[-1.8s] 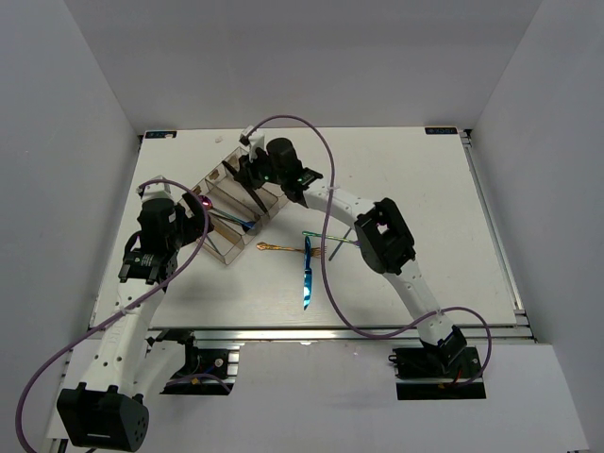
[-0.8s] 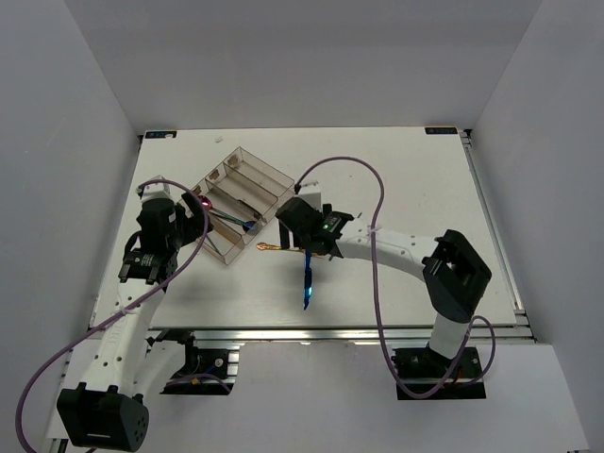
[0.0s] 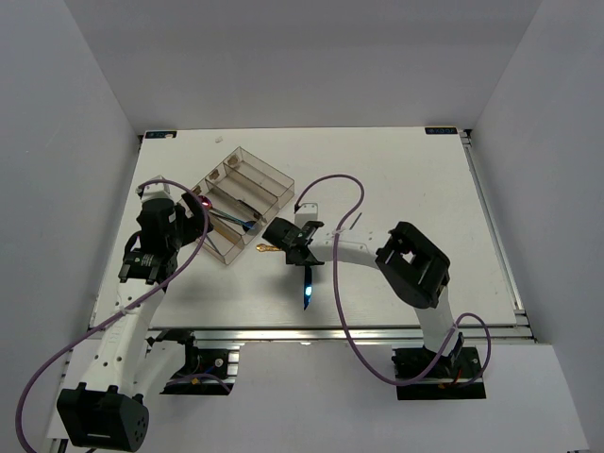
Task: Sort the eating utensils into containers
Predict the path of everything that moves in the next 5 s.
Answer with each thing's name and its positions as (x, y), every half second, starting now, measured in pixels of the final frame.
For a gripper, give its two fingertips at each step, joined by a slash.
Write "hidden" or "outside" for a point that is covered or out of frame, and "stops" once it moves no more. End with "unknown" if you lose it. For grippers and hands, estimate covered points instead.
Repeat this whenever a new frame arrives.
blue knife: (308, 273) (307, 274) (307, 276) (308, 274) (296, 273) (285, 271) (279, 264) (256, 224) (248, 187) (245, 187) (242, 195)
robot's left gripper: (177, 229)/(206, 216) (177, 229)/(206, 216) (177, 229)/(206, 216) (195, 226)/(221, 215) (253, 226)/(271, 219) (259, 230)/(273, 222) (271, 226)/(271, 226) (242, 193)/(242, 193) (223, 162)/(223, 162) (221, 163)/(222, 160) (213, 166)/(226, 146)
robot's right gripper: (298, 257)/(316, 257) (298, 258)/(310, 258) (302, 260)/(306, 260) (307, 255)/(310, 255) (283, 254)/(287, 252) (275, 258)/(278, 256) (266, 246)/(270, 244) (304, 227)/(332, 222) (321, 234)/(349, 229) stops

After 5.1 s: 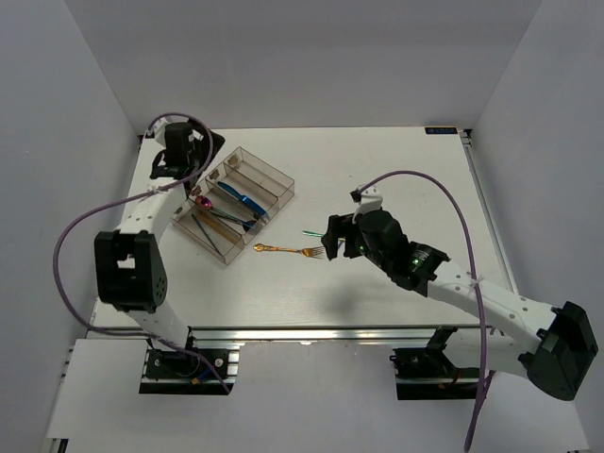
gold fork: (289, 250) (289, 250) (289, 250) (289, 251) (288, 262) (283, 235) (266, 175) (259, 160) (259, 177) stops
robot's left gripper: (204, 160)/(220, 138) (168, 183)/(193, 164) (168, 228)/(196, 213) (170, 227)/(199, 212) (172, 227)/(200, 213) (172, 227)/(200, 213) (172, 227)/(200, 213) (174, 226)/(202, 213) stops
robot's right gripper: (323, 238)/(351, 231) (300, 254)/(320, 235) (287, 254)/(293, 239) (287, 259)/(290, 250) (287, 262)/(287, 262) (294, 261)/(294, 261) (267, 176)/(267, 176) (258, 160)/(258, 160) (254, 168)/(266, 154) (288, 141)/(316, 128) (325, 235)/(334, 220)

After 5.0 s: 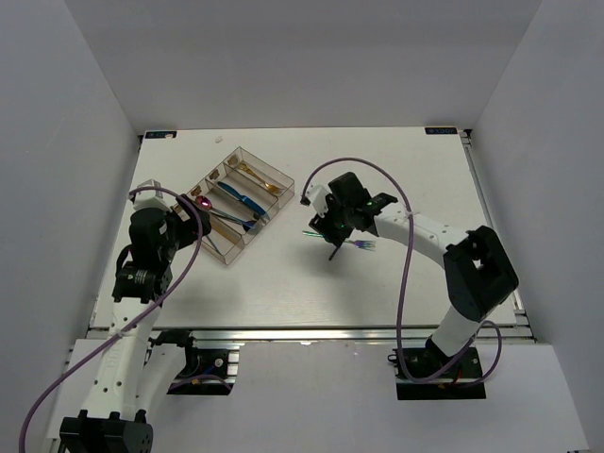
iridescent green-purple fork: (339, 239) (339, 239) (339, 238) (326, 211) (295, 162) (266, 149) (259, 158) (261, 176) stops
robot's right gripper: (327, 239)/(335, 223) (331, 238)/(336, 228) (334, 236)/(334, 236) (333, 225)/(333, 225) (281, 132)/(281, 132) (260, 139)/(260, 139) (258, 152)/(258, 152) (254, 167)/(267, 153) (278, 142)/(304, 131) (328, 199)/(353, 205) (348, 238)/(356, 242)

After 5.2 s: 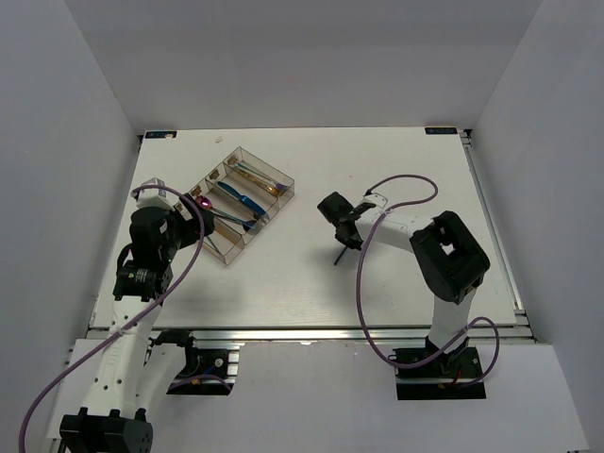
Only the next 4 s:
dark blue chopstick: (350, 242) (288, 235) (228, 226) (202, 217) (209, 225) (212, 229) stops
robot's left gripper: (182, 224)/(210, 213) (180, 225)/(208, 213) (166, 232)/(194, 216) (156, 235)/(184, 216) (158, 235)/(186, 217) (157, 235)/(185, 217) (147, 234)/(178, 217) (133, 233)/(168, 220) (132, 237)/(167, 223)
robot's right gripper: (351, 241)/(351, 241) (306, 246)/(306, 246) (219, 219)/(219, 219) (202, 216)/(202, 216) (209, 227)/(214, 222) (247, 219)/(271, 200) (388, 222)/(424, 222) (423, 243)/(459, 245) (417, 245)/(453, 246)

